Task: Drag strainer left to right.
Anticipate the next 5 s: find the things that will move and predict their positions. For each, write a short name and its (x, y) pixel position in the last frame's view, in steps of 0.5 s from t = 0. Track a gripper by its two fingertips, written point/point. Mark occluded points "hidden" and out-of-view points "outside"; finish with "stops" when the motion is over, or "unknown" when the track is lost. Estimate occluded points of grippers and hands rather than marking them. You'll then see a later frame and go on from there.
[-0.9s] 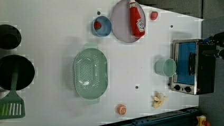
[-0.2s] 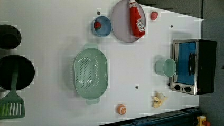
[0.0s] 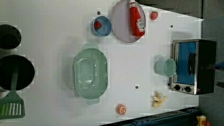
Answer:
green oval strainer: (90, 74) (90, 74) (90, 74) (90, 74) (93, 72) (95, 71) (95, 71) (103, 69) (117, 70) (126, 70) (137, 68)
robot gripper: (205, 68)/(217, 84) (135, 72)/(149, 88) (105, 71)/(114, 90) (92, 66)/(97, 84) (95, 63)/(98, 80) (96, 62)/(97, 78) (98, 61)/(99, 77) (106, 60)/(106, 76) (119, 61)/(120, 77) (128, 62)/(129, 76) (138, 60)/(140, 74)

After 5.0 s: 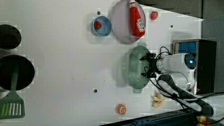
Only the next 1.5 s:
green oval strainer: (138, 68) (147, 69) stops
robot gripper: (139, 60)/(141, 74) (147, 63)/(148, 77) (147, 60)/(150, 74) (163, 62)/(172, 77)

